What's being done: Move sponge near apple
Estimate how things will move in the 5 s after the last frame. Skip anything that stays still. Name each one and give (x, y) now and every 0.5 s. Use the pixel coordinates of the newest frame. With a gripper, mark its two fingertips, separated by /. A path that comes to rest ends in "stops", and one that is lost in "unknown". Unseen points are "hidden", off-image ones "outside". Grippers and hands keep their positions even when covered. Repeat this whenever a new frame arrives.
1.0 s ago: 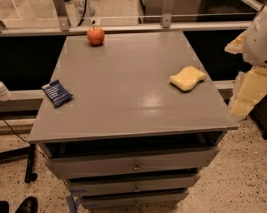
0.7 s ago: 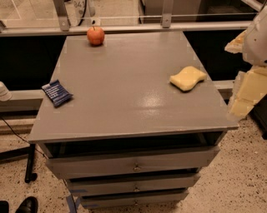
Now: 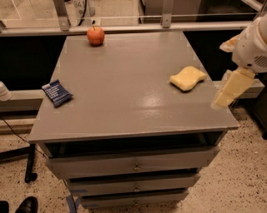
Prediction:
yellow sponge: (188, 78) (188, 78) (188, 78) (188, 77) (188, 74) (186, 71) (183, 65) (188, 53) (185, 48) (168, 30) (153, 20)
robot gripper with yellow fingers: (214, 106)/(221, 47) (202, 98)/(212, 58) (190, 89)/(204, 68) (184, 86)/(196, 69) (183, 79)/(192, 67) (182, 76)/(189, 66) (179, 69)/(186, 59) (185, 56)/(191, 47) (183, 52)/(189, 43) (167, 34)/(171, 26) (151, 24)/(156, 15)

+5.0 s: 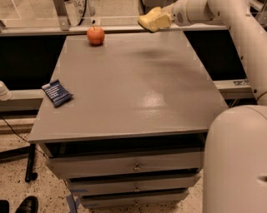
yellow sponge: (153, 20) (145, 24) (137, 28) (132, 30) (126, 30) (122, 30) (119, 30) (120, 41) (121, 45) stops
robot gripper with yellow fingers: (151, 24)/(156, 15) (143, 29)/(147, 20) (134, 35)/(139, 25) (129, 35)/(133, 25) (124, 35)/(128, 26) (119, 36)/(124, 26) (116, 35)/(121, 25) (112, 39)/(126, 24) (112, 40)/(129, 23) (122, 42)/(138, 24) (136, 42)/(153, 25)

